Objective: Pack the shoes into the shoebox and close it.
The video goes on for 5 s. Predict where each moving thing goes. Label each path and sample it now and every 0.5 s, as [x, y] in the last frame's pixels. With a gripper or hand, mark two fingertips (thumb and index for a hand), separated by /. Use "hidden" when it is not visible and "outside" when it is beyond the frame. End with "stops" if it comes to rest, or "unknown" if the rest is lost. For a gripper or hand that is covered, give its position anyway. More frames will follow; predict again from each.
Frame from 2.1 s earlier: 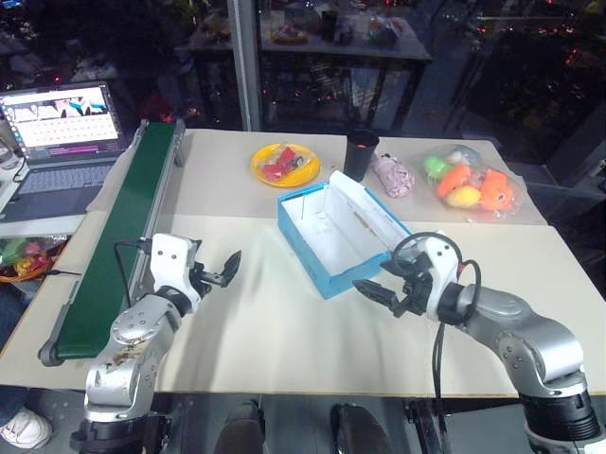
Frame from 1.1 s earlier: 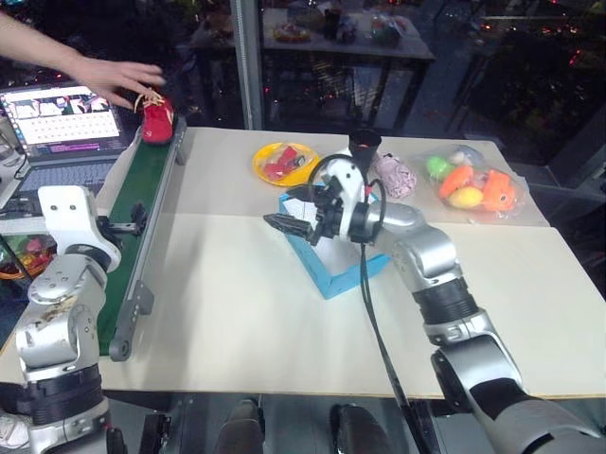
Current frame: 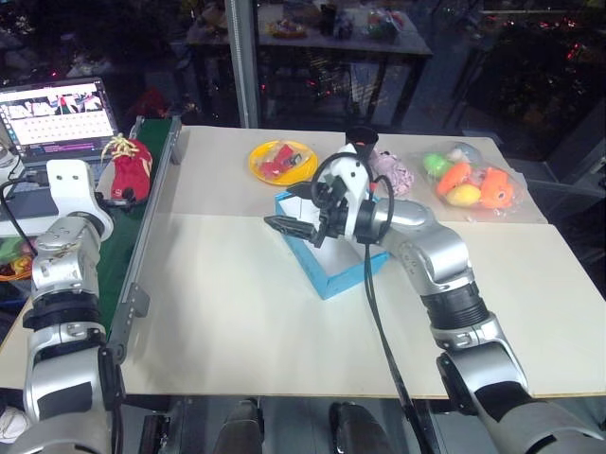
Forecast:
red shoe with yellow laces: [132, 170] [161, 158] [200, 138] [239, 117] [288, 125] [314, 118] [313, 115] [315, 121] [338, 151] [333, 231] [336, 234]
left gripper: [98, 189]/[130, 190] [139, 169]/[162, 170] [184, 143]/[202, 144] [230, 117]/[242, 117] [277, 122]/[291, 125] [304, 116]/[318, 118] [302, 113]/[317, 115] [293, 120]/[311, 124] [258, 137]/[294, 145] [238, 145]/[275, 156] [237, 150]/[274, 160]
right gripper: [264, 219]/[286, 189] [272, 184]/[291, 168] [281, 140]/[297, 142] [291, 96]/[303, 115] [323, 88]/[329, 110] [331, 100]/[335, 117] [334, 109]/[337, 121] [337, 115]/[340, 124] [354, 139]/[358, 143] [339, 219]/[344, 214] [336, 222]/[344, 217]

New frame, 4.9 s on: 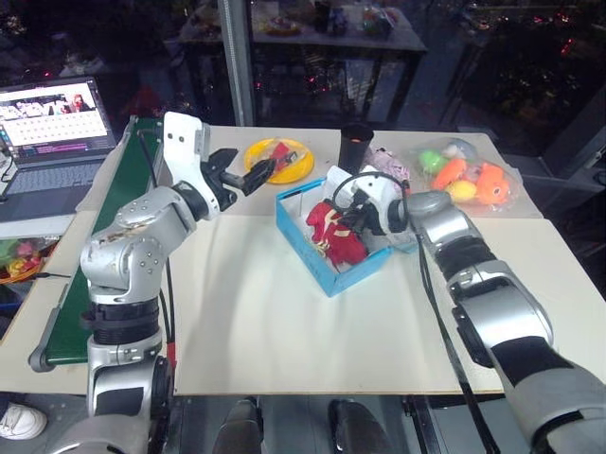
red shoe with yellow laces: [336, 233] [338, 237] [345, 232] [347, 231] stops
red shoe with yellow laces: hidden hidden [134, 96] [138, 126] [133, 149] [128, 173] [116, 205] [112, 229] [174, 194] [246, 150] [319, 107]
blue shoebox with hinged lid: [341, 233] [345, 231] [349, 229] [351, 228] stops
left gripper: [238, 149]/[275, 160] [234, 153]/[271, 163] [222, 154]/[260, 166] [176, 178]/[216, 186] [119, 205]/[162, 209] [62, 233]/[108, 233] [70, 247]/[115, 246] [99, 241]/[135, 241] [160, 213]/[195, 214] [229, 180]/[267, 184] [298, 147]/[338, 153]
right gripper: [337, 220]/[344, 216] [332, 231]/[344, 223] [312, 203]/[333, 185] [295, 200]/[315, 181] [286, 209]/[304, 187] [276, 219]/[293, 194] [277, 223]/[294, 196] [281, 217]/[300, 190] [295, 184]/[310, 167] [312, 145]/[321, 140] [329, 106]/[333, 113]
human hand: outside outside [116, 95]/[149, 96] outside outside outside [23, 281]/[27, 292] [42, 274]/[51, 284] [40, 267]/[52, 274] [39, 262]/[52, 266] [38, 257]/[52, 257]

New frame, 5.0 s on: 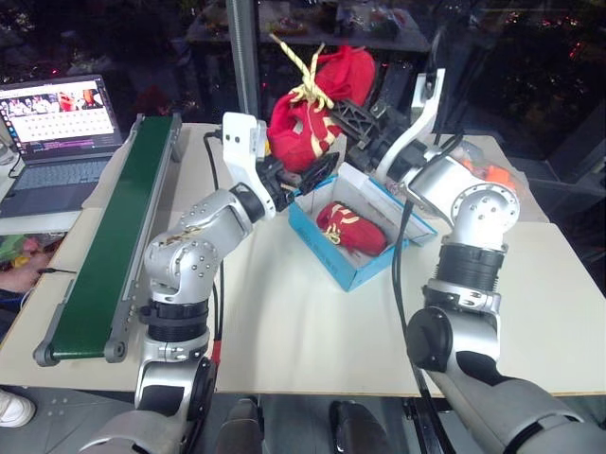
red shoe with yellow laces: [350, 230] [350, 231] [350, 233] [357, 256] [356, 269] [365, 277] [352, 262] [348, 255] stops
red shoe with yellow laces: [319, 107] [338, 154] [360, 224] [366, 262] [363, 281] [371, 290] [352, 275] [346, 262] [348, 260] [348, 260] [345, 266]
blue shoebox with hinged lid: [354, 228] [355, 229] [356, 231] [363, 253] [360, 265] [365, 272] [352, 262] [352, 254] stops
left gripper: [298, 147]/[338, 153] [261, 155]/[301, 161] [217, 167]/[257, 172] [201, 172]/[242, 175] [194, 174]/[236, 176] [203, 173]/[243, 177] [220, 175]/[260, 182] [237, 174]/[276, 183] [242, 176]/[280, 187] [245, 207]/[276, 234] [252, 214]/[279, 244]
right gripper: [329, 106]/[333, 113] [344, 150]/[349, 153] [363, 217]/[367, 211] [360, 257]/[367, 251] [358, 283]/[365, 278] [367, 290]/[375, 285] [343, 281]/[346, 258] [331, 254]/[345, 232] [336, 230]/[341, 223] [338, 229]/[341, 225] [320, 237]/[323, 234]

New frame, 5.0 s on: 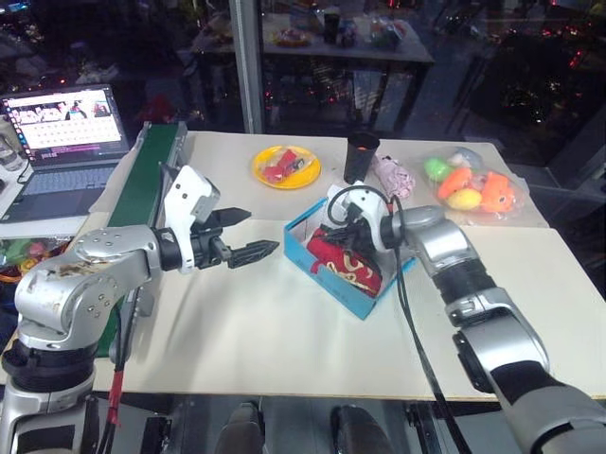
red shoe with yellow laces: [348, 255] [348, 255] [348, 255] [348, 255] [345, 261] [360, 262] [354, 270] [353, 267] stops
red shoe with yellow laces: [345, 266] [347, 269] [348, 268] [348, 268] [341, 273] [356, 272] [348, 290] [347, 285] stops
blue shoebox with hinged lid: [354, 253] [354, 253] [354, 253] [354, 253] [347, 259] [363, 259] [365, 270] [363, 267] [362, 265] [362, 263] [366, 252]
left gripper: [252, 214]/[279, 244] [253, 216]/[280, 246] [258, 220]/[284, 252] [263, 225]/[287, 257] [260, 225]/[283, 258] [266, 225]/[288, 258] [279, 231]/[296, 266] [286, 231]/[302, 266] [289, 230]/[304, 266] [282, 229]/[297, 265] [283, 228]/[297, 264]
right gripper: [320, 237]/[323, 234] [339, 264]/[343, 261] [352, 262]/[355, 259] [365, 260]/[367, 256] [356, 283]/[360, 279] [365, 286]/[369, 282] [398, 242]/[400, 238] [433, 291]/[435, 287] [437, 313]/[439, 309] [423, 279]/[426, 275] [426, 252]/[429, 248]

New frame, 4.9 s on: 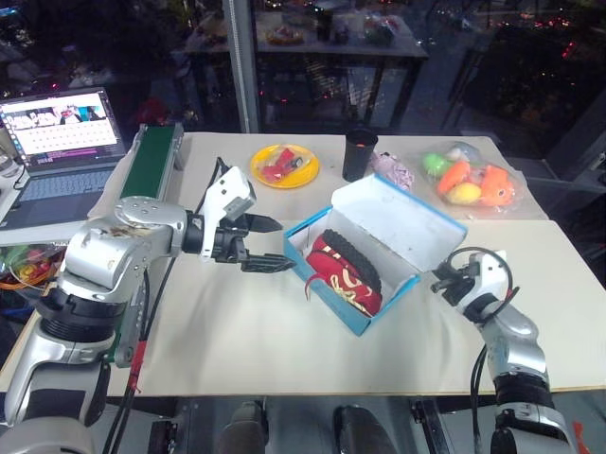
blue shoebox with hinged lid: [366, 254] [362, 244] [357, 253] [353, 262] [349, 269] [349, 269] [349, 269] [350, 269] [350, 269] [355, 265] [360, 261]
left gripper: [282, 227]/[296, 264] [288, 230]/[300, 267] [283, 235]/[297, 271] [278, 241]/[294, 276] [276, 246]/[292, 281] [285, 265]/[295, 287] [294, 284]/[299, 293] [310, 295]/[312, 299] [326, 291]/[328, 295] [332, 287]/[334, 291] [333, 279]/[335, 283]
right gripper: [427, 264]/[430, 260] [420, 203]/[423, 201] [395, 222]/[398, 218] [370, 240]/[372, 236] [353, 248]/[354, 244] [355, 246]/[356, 242] [357, 244]/[358, 240] [360, 246]/[361, 242] [365, 252]/[366, 248] [363, 264]/[364, 260] [359, 270]/[360, 266]

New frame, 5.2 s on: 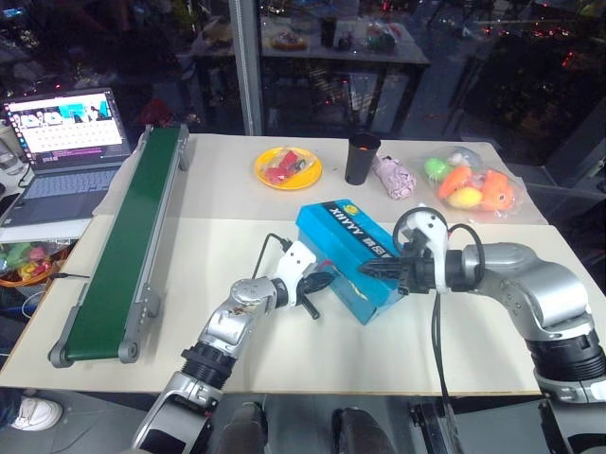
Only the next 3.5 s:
left gripper: [333, 274]/[335, 278] [334, 273]/[336, 277] [344, 274]/[346, 278] [342, 277]/[344, 281] [307, 283]/[309, 287] [274, 279]/[275, 283] [274, 261]/[276, 265] [258, 245]/[278, 272]
right gripper: [358, 270]/[359, 267] [380, 246]/[381, 242] [378, 254]/[379, 250] [371, 260]/[372, 256] [363, 266]/[364, 262] [357, 261]/[359, 257] [365, 237]/[374, 225] [422, 264]/[454, 246]
human hand: outside [12, 191]/[25, 188] [12, 192]/[24, 189] [14, 194]/[25, 189] [8, 207]/[14, 199] [7, 212]/[11, 199] [6, 208]/[9, 196] outside

